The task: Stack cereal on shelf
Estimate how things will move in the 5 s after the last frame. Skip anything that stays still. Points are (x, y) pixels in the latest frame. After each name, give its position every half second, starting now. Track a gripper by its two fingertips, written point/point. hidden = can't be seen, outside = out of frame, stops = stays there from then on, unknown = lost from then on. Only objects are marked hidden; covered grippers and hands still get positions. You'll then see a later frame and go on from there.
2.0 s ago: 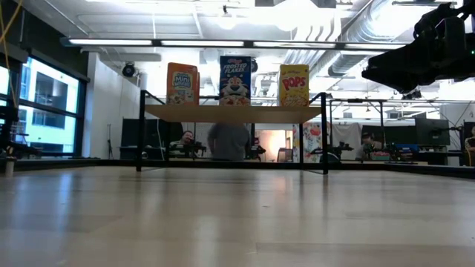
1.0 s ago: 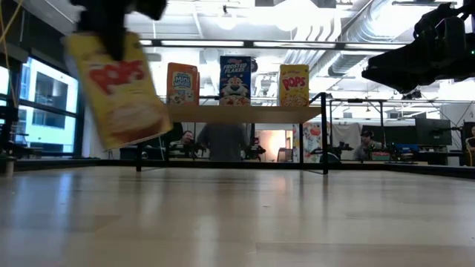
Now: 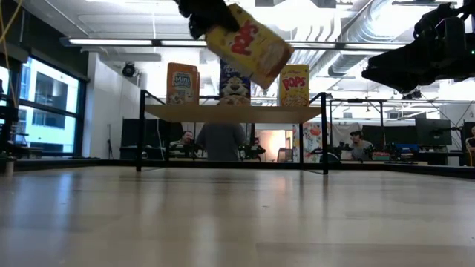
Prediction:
yellow Pops cereal box: (249, 46) (260, 39) (258, 45) (252, 52) (247, 63) (242, 74) (241, 84) (257, 89) (266, 82) (269, 80) (278, 71)
robot's left gripper: (236, 41)/(237, 32) (247, 34)/(247, 29) (246, 39)/(247, 35) (240, 46)/(243, 38) (236, 43)/(240, 32) (227, 52)/(230, 40) (233, 78)/(235, 68) (246, 79)/(248, 71) (252, 73)/(252, 65) (253, 72)/(253, 65) (264, 61)/(265, 52)
robot's right gripper: (368, 75)/(361, 85) (370, 79)/(361, 91) (375, 78)/(361, 93) (373, 65)/(361, 89) (377, 13)/(361, 48) outside/(331, 31) (304, 26)/(300, 53) (284, 58)/(282, 78) (269, 60)/(267, 82) (264, 72)/(263, 87) (266, 76)/(264, 86)

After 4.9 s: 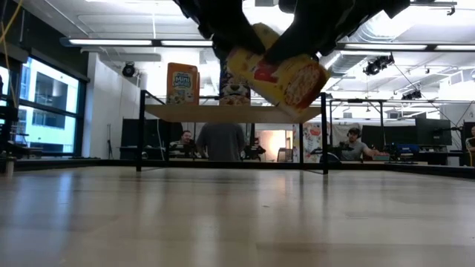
yellow Pops cereal box: (278, 71) (280, 70) (283, 73) (293, 50) (313, 46) (318, 42) (310, 41) (300, 52) (295, 70) (295, 75) (296, 78)
robot's left gripper: (263, 64)/(263, 55) (265, 61)/(266, 51) (265, 63)/(267, 47) (257, 24)/(258, 3) (252, 8)/outside (252, 12)/outside (248, 28)/(251, 11) stops
robot's right gripper: (265, 75)/(264, 87) (266, 75)/(264, 85) (267, 77)/(265, 86) (278, 58)/(276, 67) (302, 47)/(300, 51) (313, 48)/(312, 54) (304, 46)/(303, 50) (295, 57)/(294, 61) (291, 74)/(291, 76) (292, 80)/(292, 81) (292, 80)/(292, 82)

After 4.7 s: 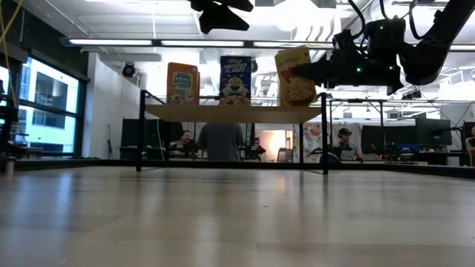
robot's right gripper: (292, 80)/(292, 82) (292, 80)/(292, 83) (292, 83)/(293, 86) (291, 85)/(294, 88) (295, 84)/(299, 89) (304, 81)/(308, 88) (315, 79)/(318, 89) (307, 78)/(310, 89) (296, 92)/(304, 100) (297, 91)/(305, 99) (298, 87)/(307, 96)

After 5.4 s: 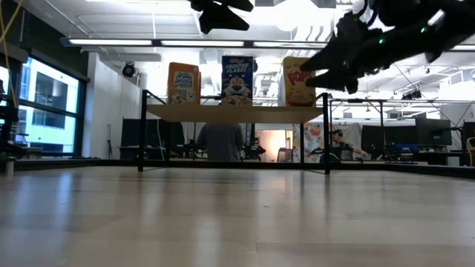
orange Mini Wheats cereal box: hidden hidden hidden hidden hidden hidden hidden hidden (434, 36) (353, 35) (304, 25)
robot's left gripper: (249, 28)/(252, 11) (249, 28)/(252, 11) (249, 28)/(252, 11) (249, 28)/(252, 11) (249, 28)/(252, 11) (249, 28)/(252, 11) (249, 28)/(252, 10) (249, 28)/(252, 10) (249, 27)/(253, 10) (251, 20)/(253, 0) (257, 16)/outside
robot's right gripper: (300, 78)/(304, 92) (345, 50)/(348, 72) (442, 17)/(443, 48) outside outside outside outside outside (451, 14)/(433, 32) (352, 21)/(344, 32) (306, 11)/(302, 19)

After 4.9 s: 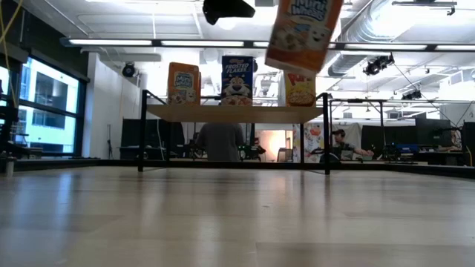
orange Mini Wheats cereal box: (305, 24) (298, 25) (300, 24) (301, 21) (286, 16) (282, 14) (278, 12) (272, 10) (266, 8) (250, 5) (231, 8)
robot's left gripper: (255, 14)/outside (272, 23)/(272, 2) (274, 25)/(275, 4) (276, 20)/outside (275, 20)/outside (276, 16)/(276, 3) (276, 15)/(276, 2) (275, 16)/(276, 3) (272, 9)/outside outside (225, 9)/(225, 1)
robot's right gripper: (309, 13)/(305, 21) (300, 17)/(298, 24) (300, 14)/(298, 22) (304, 11)/(302, 20) (289, 2)/(287, 12) (289, 2)/(288, 12) (289, 0)/(287, 11) outside/(290, 15) outside outside (361, 37)/(363, 46)

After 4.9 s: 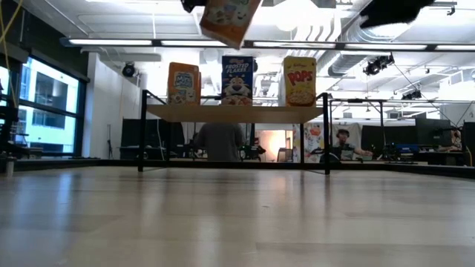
orange Mini Wheats cereal box: (232, 8) (225, 9) (223, 6) (225, 3) (222, 6) (216, 10) (200, 20) (187, 39) (183, 53) (182, 62) (178, 67)
robot's left gripper: (229, 6)/outside (219, 3)/outside (220, 3)/outside (220, 3)/outside (221, 6)/outside (214, 2)/outside (194, 13)/(195, 4) (181, 42)/(182, 35) (177, 55)/(179, 51) (176, 63)/(178, 60) (173, 68)/(173, 65)
robot's right gripper: (359, 24)/(358, 35) (372, 64)/(374, 74) (378, 67)/(373, 79) (373, 74)/(368, 91) (388, 66)/(371, 81) (382, 71)/(367, 83) stops

